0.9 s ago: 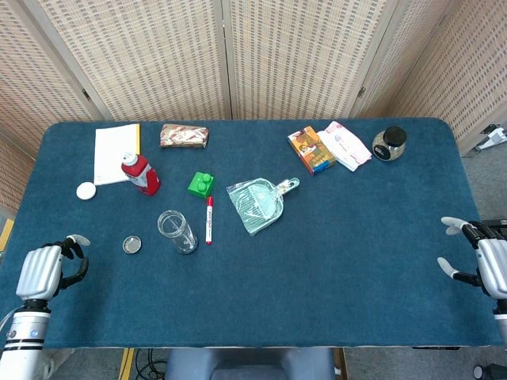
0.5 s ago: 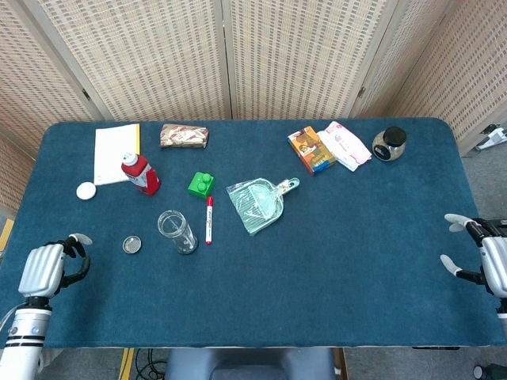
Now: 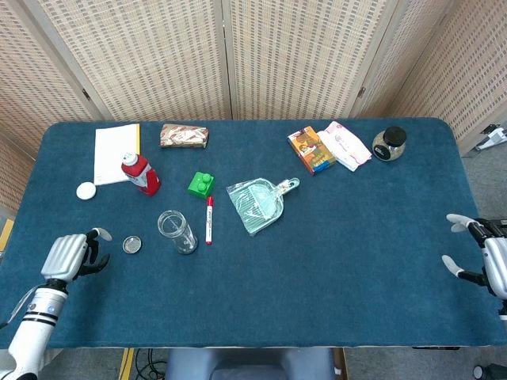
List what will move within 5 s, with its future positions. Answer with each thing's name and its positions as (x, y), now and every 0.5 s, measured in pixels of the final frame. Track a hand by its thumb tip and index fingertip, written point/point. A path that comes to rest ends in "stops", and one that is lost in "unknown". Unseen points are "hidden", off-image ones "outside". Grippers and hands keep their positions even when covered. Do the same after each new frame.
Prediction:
small round metal strainer: (132, 245) (132, 245) (132, 245) (132, 245) (131, 245) (125, 239) (118, 222) (128, 210) (159, 216) (173, 221) (173, 222)
left hand: (110, 239)/(108, 255) (122, 238)/(121, 252) (130, 238)/(128, 251) (128, 240)/(130, 250) (127, 241)/(130, 248) (120, 236)/(124, 240) (113, 220)/(116, 222) (122, 207)/(125, 210) (154, 212)/(156, 215) (169, 216)/(172, 220) (168, 216)/(171, 220)
right hand: (444, 256)/(448, 216) (446, 257)/(451, 217) (448, 258)/(453, 217) (450, 258)/(455, 218) (452, 259)/(457, 218) (451, 259)/(457, 218) (448, 259)/(453, 218) (445, 259)/(449, 218) (448, 256)/(452, 215) (453, 254)/(459, 213) (453, 255)/(459, 214)

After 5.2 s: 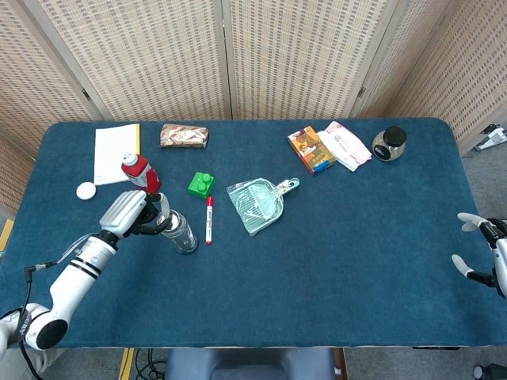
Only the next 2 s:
left hand: (166, 215)/(170, 219) (165, 215)/(166, 220) (171, 204)/(164, 214) (162, 196)/(153, 207) (139, 192)/(129, 203)

